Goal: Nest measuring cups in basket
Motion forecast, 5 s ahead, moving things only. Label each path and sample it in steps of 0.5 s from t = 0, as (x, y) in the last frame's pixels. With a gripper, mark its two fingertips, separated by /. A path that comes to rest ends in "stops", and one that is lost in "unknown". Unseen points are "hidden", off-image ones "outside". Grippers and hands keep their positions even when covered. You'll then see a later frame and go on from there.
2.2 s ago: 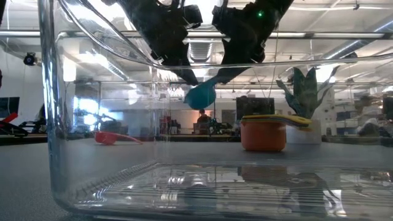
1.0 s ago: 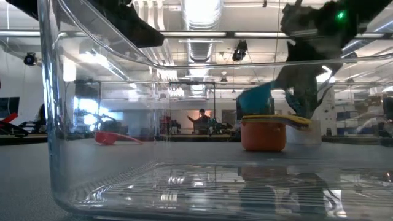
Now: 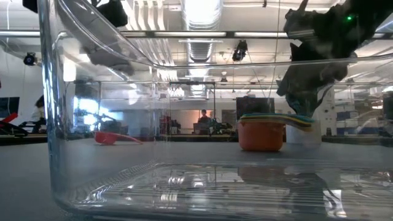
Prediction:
red measuring cup: (111, 138) (111, 138) (111, 138) (112, 136) (115, 131) (160, 89) (180, 84) (190, 79) (196, 75) (199, 74) (200, 73)
robot's left gripper: (133, 74)/(133, 72) (120, 101)/(121, 101) (113, 128)/(114, 128) (105, 137)/(106, 139) (111, 135)/(111, 135) (156, 94)/(156, 94) (180, 87)/(180, 87) (192, 80)/(192, 80) (198, 76)/(198, 76) stops
robot's right gripper: (282, 94)/(291, 97) (288, 59)/(294, 70) (293, 47)/(296, 61) (292, 46)/(296, 61) (292, 47)/(295, 60) (277, 23)/(281, 37) (271, 22)/(276, 32) (236, 33)/(243, 40) (231, 34)/(238, 42) stops

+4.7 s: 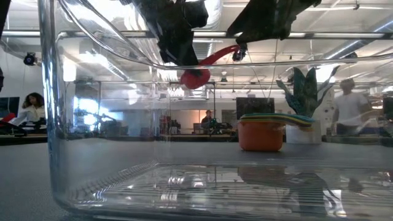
red measuring cup: (200, 73) (200, 73) (200, 73) (200, 73) (200, 72) (199, 80) (197, 88) (198, 89) (199, 89) (199, 89) (216, 91)
robot's left gripper: (199, 75)/(199, 75) (199, 75)/(199, 75) (199, 75)/(199, 75) (199, 74)/(199, 74) (199, 74)/(199, 74) (199, 74)/(199, 74) (198, 93)/(198, 93) (201, 90)/(201, 90) (201, 90)/(201, 90) (201, 90)/(201, 90) (193, 79)/(194, 79)
robot's right gripper: (231, 34)/(238, 42) (226, 24)/(231, 36) (225, 15)/(227, 30) (237, 23)/(241, 35) (220, 45)/(226, 49) (213, 62)/(222, 62) (219, 74)/(226, 75) (221, 78)/(229, 81) (223, 80)/(227, 81) (225, 81)/(228, 82) (239, 84)/(242, 84)

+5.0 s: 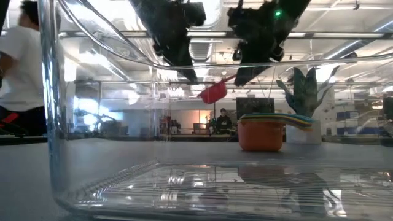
red measuring cup: (216, 91) (237, 97) (255, 102) (259, 108) (263, 116) stops
blue measuring cup: hidden hidden hidden hidden hidden hidden (8, 153) (15, 113) (132, 87) (187, 78) (202, 80)
robot's left gripper: (193, 79)/(194, 79) (183, 54)/(185, 50) (164, 52)/(165, 47) (165, 47)/(165, 41) (134, 58)/(130, 51) (1, 103)/outside outside (6, 128)/(5, 128) (155, 81)/(155, 81) (194, 92)/(194, 92) (202, 87)/(202, 87)
robot's right gripper: (239, 84)/(242, 84) (280, 82)/(284, 84) (283, 100)/(288, 102) (287, 102)/(293, 105) (290, 89)/(297, 95) (296, 68)/(301, 77) (296, 68)/(301, 77) (296, 68)/(300, 77) (265, 44)/(267, 51) (246, 35)/(247, 40) (226, 57)/(229, 57)

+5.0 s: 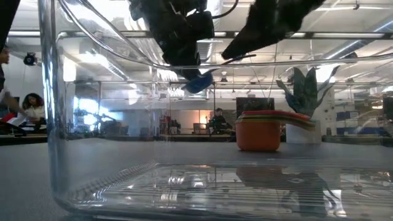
blue measuring cup: (202, 80) (202, 80) (202, 79) (210, 109) (213, 138) (211, 144) (211, 144) (211, 142) (199, 137) (192, 94) (195, 26)
robot's left gripper: (202, 87)/(202, 87) (201, 87)/(201, 87) (201, 86)/(201, 86) (198, 88)/(197, 86) (193, 86)/(191, 82) (188, 106)/(185, 105) (202, 101)/(198, 97) (207, 138)/(202, 137) (202, 148)/(201, 148) (196, 79)/(196, 79) outside
robot's right gripper: (226, 57)/(229, 57) (221, 81)/(224, 74) (225, 76)/(226, 75) (230, 78)/(230, 77) (253, 86)/(253, 86) (277, 69)/(277, 69) (280, 69)/(281, 70) (280, 71)/(281, 73) (280, 71)/(281, 73) (278, 69)/(280, 71) (259, 24)/(256, 33)

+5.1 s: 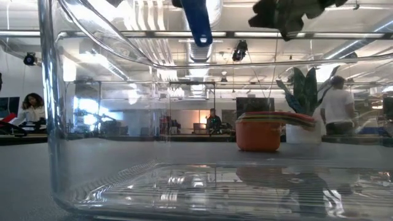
blue measuring cup: (195, 12) (210, 1) hidden hidden (225, 1) (226, 9) (248, 49) (265, 83) (273, 99) (273, 102) (273, 104)
robot's left gripper: outside outside outside outside outside outside (182, 27)/(179, 21) (177, 38)/(175, 32) stops
robot's right gripper: (255, 14)/(252, 25) (232, 13)/(227, 28) outside outside outside (235, 23)/(235, 23) (275, 55)/(275, 55) (295, 80)/(295, 80) (299, 85)/(299, 84) (302, 81)/(300, 75) (296, 29)/(296, 30)

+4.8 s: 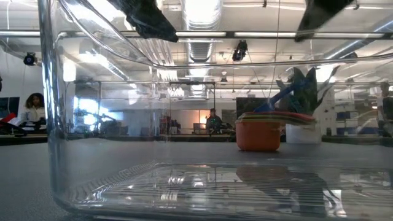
robot's left gripper: (176, 40)/(174, 34) (180, 36)/(178, 30) (180, 36)/(178, 30) (180, 37)/(178, 31) (203, 51)/(200, 45) (214, 54)/(213, 46) (204, 48)/(203, 40) (201, 42)/(200, 34) stops
robot's right gripper: (301, 44)/(299, 45) (301, 54)/(301, 54) (309, 87)/(309, 87) (293, 65)/(293, 65) (290, 45)/(290, 50) (266, 72)/(276, 83) (273, 82)/(286, 92) (272, 94)/(283, 102) (280, 104)/(288, 111) (280, 89)/(284, 93) (283, 92)/(285, 95)

